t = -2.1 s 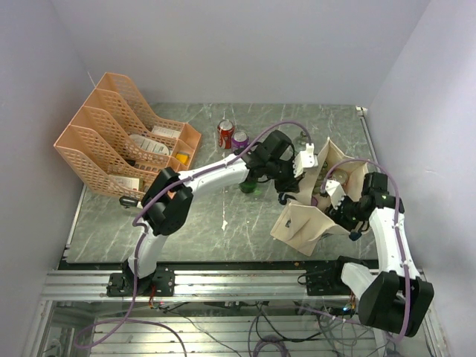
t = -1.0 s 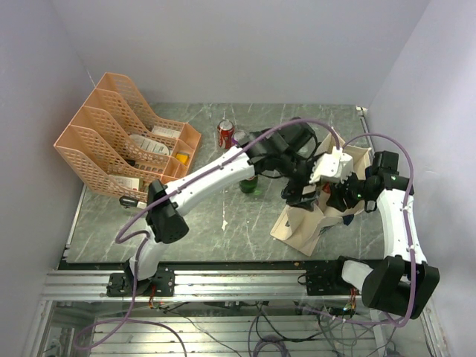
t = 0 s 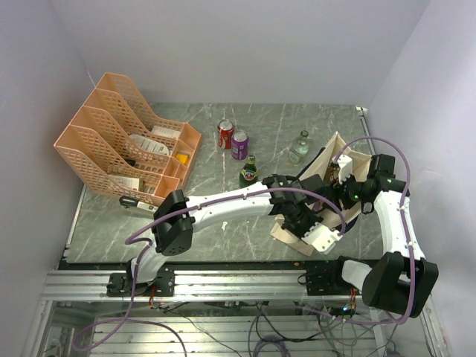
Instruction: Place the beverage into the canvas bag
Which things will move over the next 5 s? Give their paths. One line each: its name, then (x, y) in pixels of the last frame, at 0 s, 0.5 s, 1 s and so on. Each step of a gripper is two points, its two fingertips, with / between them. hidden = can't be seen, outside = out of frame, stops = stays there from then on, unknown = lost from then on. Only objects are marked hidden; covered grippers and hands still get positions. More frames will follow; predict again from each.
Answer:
purple Fanta can: (321, 201) hidden hidden hidden hidden hidden hidden hidden hidden (315, 191) (316, 187)
left gripper: (290, 231)/(295, 226) (288, 230)/(292, 224) (284, 225)/(288, 220) (279, 220)/(283, 217) (276, 216)/(280, 212) (274, 214)/(278, 211) (273, 214)/(277, 210) (273, 214)/(277, 210) (273, 213)/(277, 209) (273, 213)/(277, 209) (276, 209)/(281, 204)
right gripper: (329, 203)/(329, 186) (327, 204)/(326, 187) (323, 205)/(322, 190) (319, 206)/(318, 192) (316, 203)/(313, 189) (312, 200)/(309, 185) (310, 199)/(307, 184) (312, 200)/(309, 186) (315, 198)/(312, 185) (317, 194)/(314, 180) (320, 188)/(317, 174)

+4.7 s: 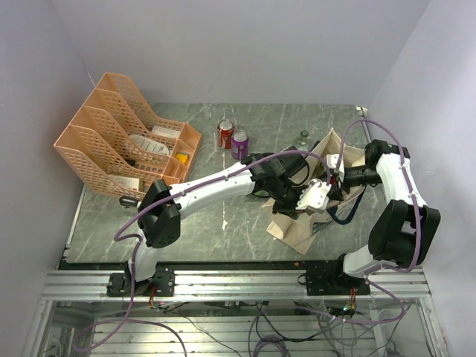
purple Fanta can: (315, 191) (317, 184) (319, 176) (321, 168) (317, 134) (311, 122) (309, 118) (307, 118) (299, 124) (277, 133) (252, 153)
left gripper: (273, 213)/(277, 209) (278, 205)/(286, 199) (283, 198)/(294, 190) (288, 191)/(303, 180) (288, 160)/(304, 138) (289, 151)/(304, 132) (295, 152)/(310, 141) (296, 151)/(310, 141) (286, 153)/(299, 142) (264, 156)/(273, 141) (240, 169)/(247, 152)
right gripper: (318, 193)/(315, 179) (322, 183)/(319, 168) (327, 173)/(323, 158) (331, 164)/(327, 147) (324, 133)/(327, 118) (316, 120)/(323, 107) (312, 115)/(320, 103) (310, 114)/(318, 103) (306, 119)/(315, 107) (297, 125)/(309, 113) (291, 130)/(305, 117)

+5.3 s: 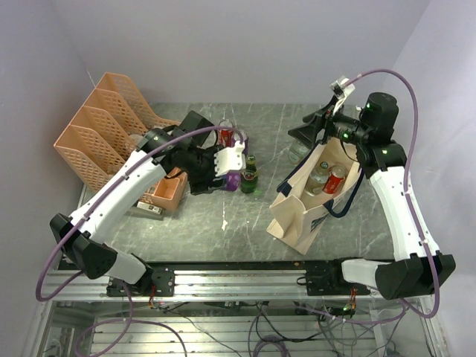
purple Fanta can: (230, 178) (225, 200) (226, 209) (221, 209) (220, 209) (223, 210) stops
left gripper: (222, 188)/(230, 173) (219, 210)/(229, 200) (222, 219)/(231, 209) (216, 220)/(224, 205) (214, 219)/(223, 205) (218, 220)/(231, 207) (222, 218)/(243, 208) (215, 203)/(236, 194) (186, 182)/(199, 162) (157, 161)/(162, 130) (150, 155)/(152, 122)
right gripper: (289, 133)/(303, 118) (295, 137)/(312, 125) (303, 136)/(321, 125) (308, 137)/(328, 126) (311, 137)/(330, 126) (310, 138)/(330, 128) (308, 138)/(327, 127) (294, 143)/(314, 133) (264, 173)/(285, 167) (234, 203)/(256, 200) (221, 211)/(242, 210)

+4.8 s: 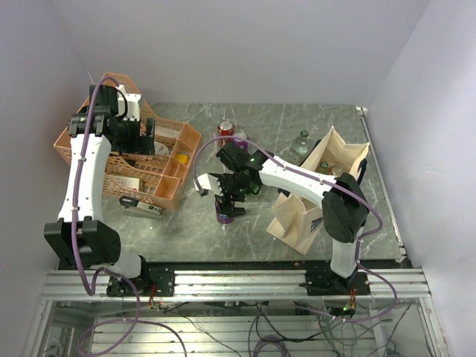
purple Fanta can: (225, 210) (226, 198) (247, 144) (310, 154) (325, 188) (331, 194) (341, 189) (344, 177) (334, 185) (326, 193) hidden
left gripper: (150, 155)/(152, 121) (157, 153)/(160, 120) (194, 144)/(200, 112) (264, 155)/(264, 124) (298, 175)/(297, 149) (297, 179)/(298, 166) (287, 172)/(292, 167) (288, 169)/(294, 164) (295, 181)/(302, 177) (297, 208)/(306, 203) (299, 215)/(306, 210)
right gripper: (222, 212)/(245, 211) (222, 198)/(238, 194) (250, 151)/(254, 135) (314, 164)/(310, 144) (329, 196)/(318, 173) (336, 199)/(327, 179) (350, 193)/(340, 173) (353, 180)/(345, 159) (343, 187)/(335, 167) (334, 191)/(326, 177) (328, 192)/(320, 181)

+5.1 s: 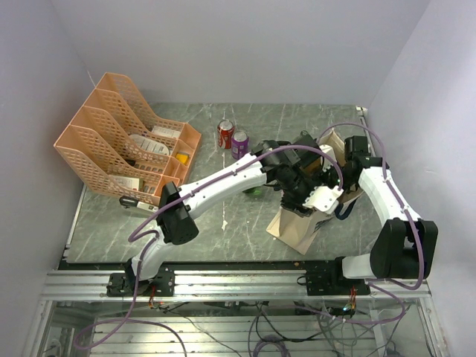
left gripper: (300, 216)/(306, 210) (295, 206)/(300, 202) (295, 206)/(300, 202) (295, 206)/(300, 202) (295, 205)/(302, 201) (295, 204)/(305, 200) (296, 202)/(309, 199) (284, 190)/(299, 181) (262, 169)/(280, 149) (253, 166)/(272, 143) (250, 163)/(258, 157)
right gripper: (326, 193)/(318, 181) (326, 193)/(318, 181) (326, 193)/(318, 181) (329, 193)/(318, 180) (331, 186)/(319, 172) (333, 173)/(321, 158) (335, 159)/(324, 143) (328, 149)/(316, 134) (312, 141)/(300, 128) (310, 137)/(298, 125) (316, 137)/(304, 125)

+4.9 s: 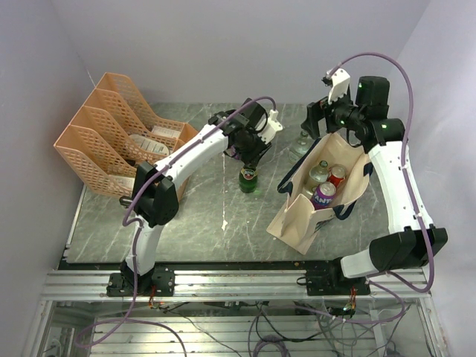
green glass bottle: (248, 176) (248, 166) (277, 130) (304, 154) (321, 166) (322, 176) (312, 182) (309, 184) (310, 188) stops
left gripper: (250, 164)/(258, 158) (247, 156)/(256, 150) (273, 130)/(283, 122) (306, 149)/(318, 140) (322, 158)/(334, 150) (323, 166)/(334, 159) (313, 172)/(323, 167) (309, 176)/(319, 171) (306, 181)/(316, 176) (305, 185)/(315, 180) (305, 187)/(315, 182)
right gripper: (314, 138)/(302, 126) (330, 135)/(320, 121) (346, 133)/(337, 119) (360, 140)/(352, 125) (363, 143)/(354, 129) (363, 144)/(355, 131) (362, 143)/(353, 130) (362, 141)/(353, 131) (359, 142)/(349, 133) (354, 145)/(342, 136) (347, 146)/(331, 136)

